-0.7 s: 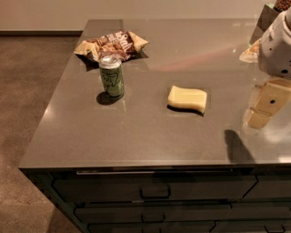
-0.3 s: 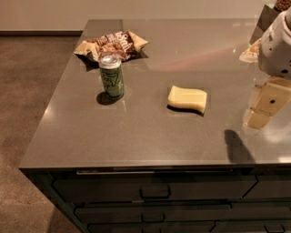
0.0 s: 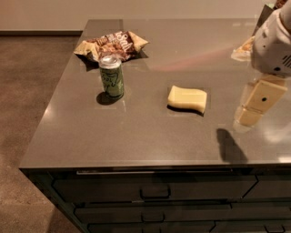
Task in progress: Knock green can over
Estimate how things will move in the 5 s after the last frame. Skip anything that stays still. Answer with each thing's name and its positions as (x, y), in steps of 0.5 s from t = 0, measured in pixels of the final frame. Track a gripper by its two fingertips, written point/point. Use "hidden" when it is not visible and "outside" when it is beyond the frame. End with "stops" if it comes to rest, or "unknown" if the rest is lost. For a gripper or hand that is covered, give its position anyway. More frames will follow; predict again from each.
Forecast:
robot gripper: (240, 129)/(233, 56) (213, 120)/(215, 53) (188, 111)/(198, 51) (165, 102)/(182, 49) (148, 95)/(167, 47) (133, 91)/(151, 46) (119, 88)/(137, 46) (112, 88)/(129, 48) (106, 87)/(121, 52) (103, 84)/(113, 57) (102, 78)/(107, 62)

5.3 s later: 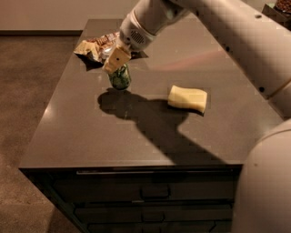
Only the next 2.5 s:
green can: (117, 69) (127, 70) (133, 73) (135, 76) (136, 80) (135, 82)
robot gripper: (106, 71)/(111, 56) (116, 74)/(119, 59) (123, 79)/(126, 63) (125, 84)/(127, 68) (126, 89)/(128, 73) (127, 93)/(128, 76)

